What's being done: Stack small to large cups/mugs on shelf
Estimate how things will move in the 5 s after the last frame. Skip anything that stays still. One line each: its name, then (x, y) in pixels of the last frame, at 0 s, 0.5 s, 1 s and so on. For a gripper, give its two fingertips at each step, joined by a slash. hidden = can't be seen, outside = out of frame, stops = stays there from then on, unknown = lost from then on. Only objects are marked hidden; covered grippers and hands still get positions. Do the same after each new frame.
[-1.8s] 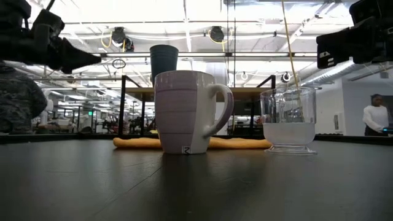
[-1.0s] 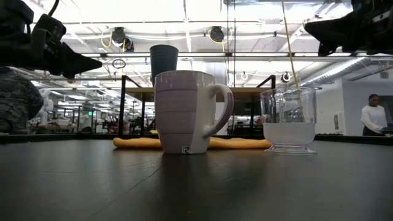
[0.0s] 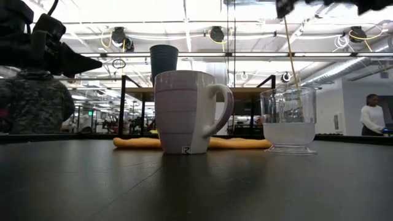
left gripper: (103, 63)/(101, 65) (103, 63)/(101, 65) (103, 63)/(101, 65) (103, 63)/(101, 65) (103, 63)/(101, 65) (103, 63)/(101, 65) (103, 63)/(101, 65) (103, 68)/(102, 70) (103, 69)/(102, 72) stops
right gripper: (265, 0)/(266, 0) (243, 0)/(244, 0) (221, 0)/(222, 0) (204, 6)/(205, 7) (192, 11)/(193, 13) (190, 21)/(192, 23) (182, 39)/(184, 41) (185, 47)/(188, 49) (185, 54)/(187, 56) (184, 61)/(187, 63) (186, 69)/(188, 70)

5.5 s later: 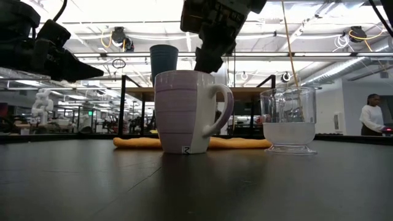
right gripper: (195, 76)/(198, 77) (186, 76)/(188, 77) (181, 73)/(184, 75) (179, 73)/(181, 75) (182, 80)/(183, 83) (181, 87)/(182, 90) (183, 89)/(185, 92) (184, 89)/(185, 92) (187, 94)/(189, 96) stops

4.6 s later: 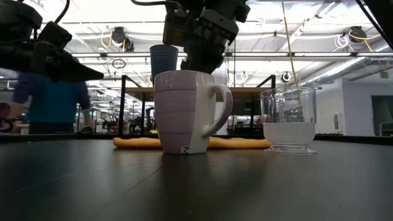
purple and white mug: (189, 111) (189, 111) (189, 111) (189, 111) (194, 109) (192, 85) (189, 60) (199, 37) (209, 22) (206, 21) (225, 0)
right gripper: (188, 95)/(190, 97) (188, 95)/(190, 97) (188, 95)/(190, 96) (188, 95)/(190, 96) (191, 93)/(192, 94) (187, 73)/(189, 74) (186, 49)/(188, 51) (196, 27)/(198, 28) (205, 13)/(207, 14) (209, 17)/(211, 18) (225, 0)/(227, 0)

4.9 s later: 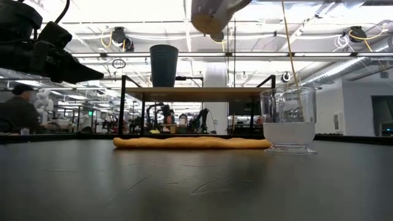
purple and white mug: (217, 0) (253, 4) (278, 23) (296, 47) (297, 55) (290, 54) (281, 55) (279, 59) (272, 51) (266, 43) (259, 34)
right gripper: (218, 0)/(220, 0) (253, 3)/(255, 3) (280, 18)/(282, 19) (298, 40)/(300, 41) (301, 49)/(302, 50) (296, 50)/(298, 52) (289, 54)/(290, 56) (286, 58)/(287, 60) (280, 52)/(281, 54) (274, 46)/(275, 48) (268, 40)/(269, 42)

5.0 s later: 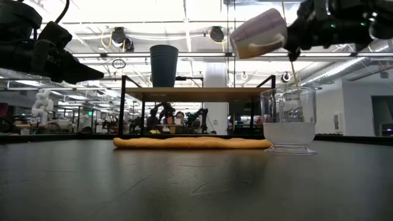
purple and white mug: (259, 34) (242, 35) (226, 36) (215, 37) (214, 36) (212, 42) (209, 64) (210, 60) (208, 59) (208, 62) (207, 65)
right gripper: (268, 40)/(269, 42) (250, 39)/(251, 41) (232, 38)/(234, 40) (221, 37)/(222, 39) (220, 37)/(221, 39) (218, 41)/(219, 43) (214, 60)/(216, 61) (215, 55)/(217, 56) (213, 53)/(215, 55) (212, 56)/(214, 58) (211, 59)/(213, 60)

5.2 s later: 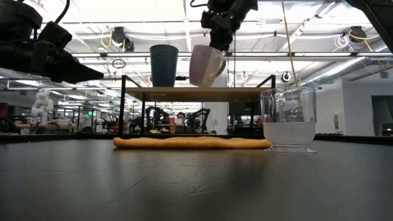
purple and white mug: (206, 66) (205, 66) (208, 68) (210, 69) (211, 68) (212, 68) (214, 67) (220, 66) stops
right gripper: (211, 60)/(213, 61) (210, 60)/(212, 61) (213, 62)/(214, 63) (214, 63)/(216, 64) (215, 62)/(217, 63) (216, 61)/(218, 62) (218, 60)/(219, 61) (222, 58)/(223, 60) (225, 59)/(227, 60) stops

